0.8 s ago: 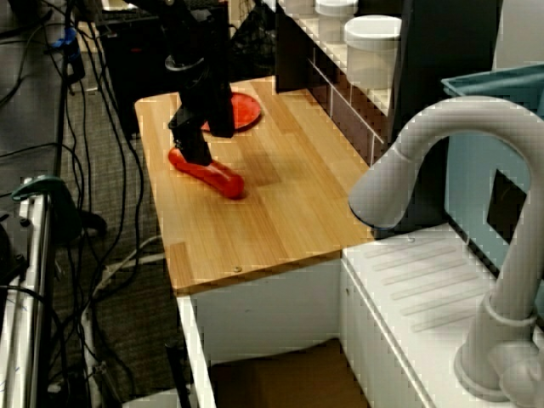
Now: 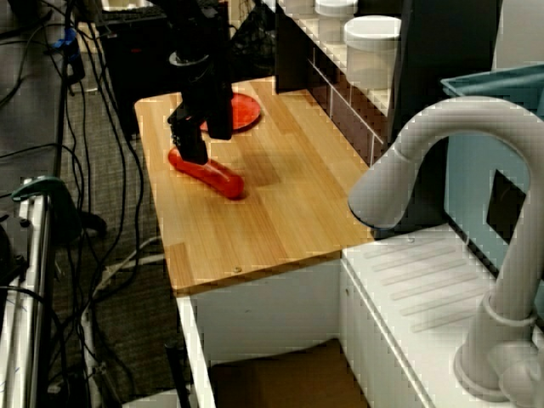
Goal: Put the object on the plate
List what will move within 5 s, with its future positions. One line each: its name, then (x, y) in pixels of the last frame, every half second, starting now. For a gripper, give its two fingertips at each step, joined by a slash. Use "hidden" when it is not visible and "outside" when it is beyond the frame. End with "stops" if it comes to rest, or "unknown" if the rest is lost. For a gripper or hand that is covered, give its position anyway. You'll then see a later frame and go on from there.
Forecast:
red sausage: (207, 173) (208, 173) (209, 172) (210, 171) (213, 151) (216, 126) (218, 93) (219, 64) (216, 78) (215, 94) (215, 99)
black robot gripper: (197, 162)/(222, 139) (198, 170)/(224, 146) (199, 177)/(226, 154) (200, 184)/(228, 162) (205, 166)/(230, 144) (210, 142)/(231, 120) (215, 108)/(227, 86) (218, 78)/(222, 57) (216, 92)/(220, 71) (214, 108)/(219, 87) (212, 113)/(219, 92)

